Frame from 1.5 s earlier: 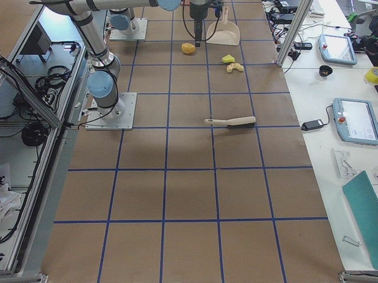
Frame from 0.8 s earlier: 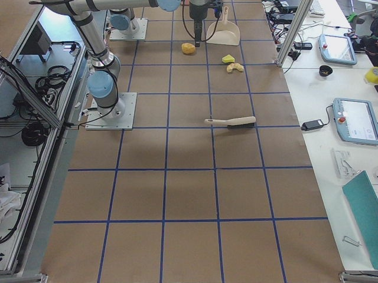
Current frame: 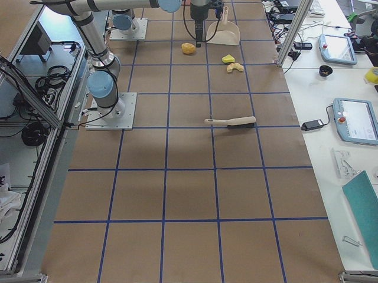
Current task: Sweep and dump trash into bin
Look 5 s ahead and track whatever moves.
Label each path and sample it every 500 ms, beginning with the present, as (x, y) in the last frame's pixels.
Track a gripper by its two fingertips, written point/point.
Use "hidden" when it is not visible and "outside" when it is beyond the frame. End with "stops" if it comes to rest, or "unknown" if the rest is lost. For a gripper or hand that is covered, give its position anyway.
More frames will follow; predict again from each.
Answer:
robot's left gripper: outside outside outside outside (225, 2)/(237, 4) (222, 9)/(233, 11) (221, 11)/(232, 13) (221, 16)/(231, 18) (219, 19)/(228, 20) (222, 18)/(226, 19) (226, 16)/(230, 17)
robot's right gripper: (198, 36)/(198, 47) (199, 39)/(199, 51) (203, 49)/(204, 61) (209, 66)/(212, 79) (214, 84)/(218, 97) (217, 97)/(220, 111) (219, 110)/(222, 123) (217, 115)/(221, 128) (212, 118)/(216, 130) stops

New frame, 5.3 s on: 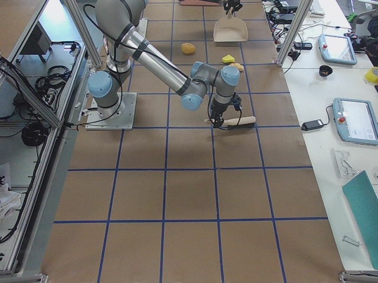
beige hand brush with black bristles: (233, 122) (234, 122) (234, 121) (235, 117) (236, 108) (234, 96) (231, 84) (230, 77) (230, 74) (229, 70) (227, 65)
beige dustpan: (230, 28) (231, 33) (232, 37) (232, 41) (232, 44) stops
robot's left gripper: (227, 15)/(231, 16) (226, 21)/(230, 21) (228, 22)/(232, 23) (227, 27)/(232, 27) stops
robot's right gripper: (213, 119)/(215, 128) (213, 121)/(215, 127) (214, 123)/(215, 126) (216, 118)/(216, 121) (217, 107)/(218, 111) (215, 93)/(216, 97) (213, 82)/(213, 85) (211, 73)/(211, 77) (213, 70)/(213, 74) (212, 66)/(212, 69) (209, 62)/(208, 65)

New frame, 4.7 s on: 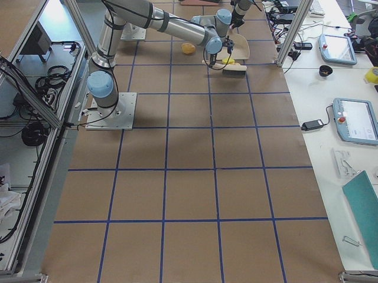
beige hand brush with black bristles: (228, 68) (226, 63) (224, 57) (223, 53) (223, 52) (223, 50) (214, 50) (205, 50) (198, 51) (192, 52) (189, 54)
beige dustpan: (232, 45) (232, 46) (232, 46) (232, 47) (233, 49) (233, 50) (234, 40) (233, 30) (219, 26) (204, 22) (198, 24)
yellow sponge piece: (228, 61) (227, 55) (226, 49) hidden hidden hidden hidden (228, 31) (214, 26) (201, 22) (195, 23)
small croissant: (234, 65) (234, 58) (234, 51) hidden hidden hidden hidden (236, 32) (223, 28) (209, 24) (203, 26)
robot's left gripper: (227, 30)/(231, 30) (227, 30)/(231, 30) (227, 31)/(231, 31) (228, 33)/(233, 33) (232, 36)/(236, 37) (232, 37)/(236, 38) (234, 31)/(238, 31) (230, 17)/(234, 18) (219, 8)/(223, 9) (205, 9)/(209, 11) (196, 13)/(201, 14)
robot's right gripper: (211, 65)/(210, 68) (207, 59)/(207, 62) (207, 52)/(206, 55) (206, 48)/(206, 51) (206, 48)/(206, 51) (205, 45)/(204, 48) (194, 44)/(194, 47) (185, 46)/(184, 49) (177, 45)/(176, 48) (172, 47)/(172, 50) (170, 51)/(169, 53)

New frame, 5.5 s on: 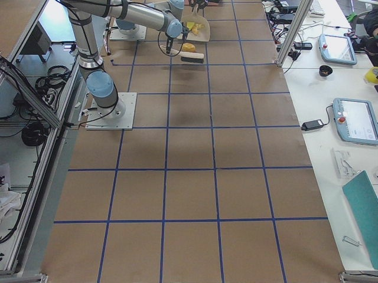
beige hand brush with black bristles: (186, 56) (184, 56) (184, 53) (185, 49) (186, 45) (187, 44) (188, 42) (190, 42) (191, 42) (201, 51) (210, 65)
beige dustpan: (193, 27) (192, 31) (192, 33) (192, 35) (192, 37) (193, 41) (195, 42) (197, 41) (199, 40) (204, 32) (206, 20)
yellow sponge piece: (190, 26) (188, 31) (188, 33) (187, 34) (187, 35) (188, 37) (188, 39) hidden hidden hidden hidden
small croissant: (197, 28) (196, 33) (195, 35) (194, 36) (195, 37) (196, 38) hidden hidden hidden (211, 29) hidden
round orange bun: (188, 48) (188, 48) (189, 46) (189, 43) (190, 41) (191, 40) hidden hidden (195, 39) (199, 34) hidden
robot's left gripper: (193, 13)/(197, 14) (192, 17)/(196, 18) (189, 20)/(193, 21) (189, 21)/(193, 22) (189, 23)/(194, 23) (193, 27)/(197, 27) (195, 30)/(199, 31) (197, 31)/(201, 32) (200, 29)/(205, 30) (203, 23)/(207, 24) (206, 10)/(210, 11)
robot's right gripper: (168, 51)/(168, 54) (167, 51)/(166, 54) (167, 50)/(166, 52) (169, 45)/(168, 47) (170, 41)/(169, 44) (170, 40)/(169, 43) (168, 42)/(168, 44) (167, 41)/(167, 43) (172, 40)/(171, 43) (181, 47)/(180, 49) (190, 62)/(190, 65)

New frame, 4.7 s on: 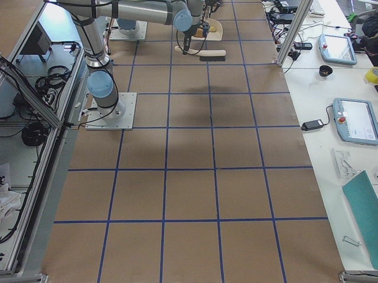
beige hand brush with black bristles: (205, 54) (214, 73) (221, 86) (226, 97) (229, 105) (231, 112) (232, 115) stops
beige dustpan: (207, 29) (206, 14) hidden hidden hidden hidden hidden hidden hidden hidden hidden
robot's left gripper: (205, 18)/(209, 19) (206, 5)/(210, 6) outside outside outside outside outside outside outside outside outside
robot's right gripper: (185, 52)/(185, 55) (193, 69)/(193, 72) (197, 84)/(197, 88) (205, 96)/(204, 100) (207, 105)/(207, 109) (210, 112)/(211, 116) (211, 115)/(212, 119) stops

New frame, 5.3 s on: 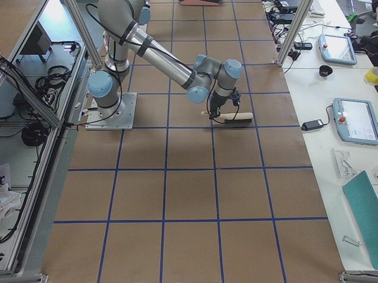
robot's right gripper: (210, 116)/(211, 120) (210, 115)/(211, 120) (211, 113)/(212, 122) (211, 109)/(213, 121) (213, 102)/(214, 115) (212, 89)/(214, 102) (210, 72)/(212, 85) (205, 58)/(207, 70) (202, 46)/(205, 58) (201, 42)/(203, 54) (202, 38)/(203, 51)

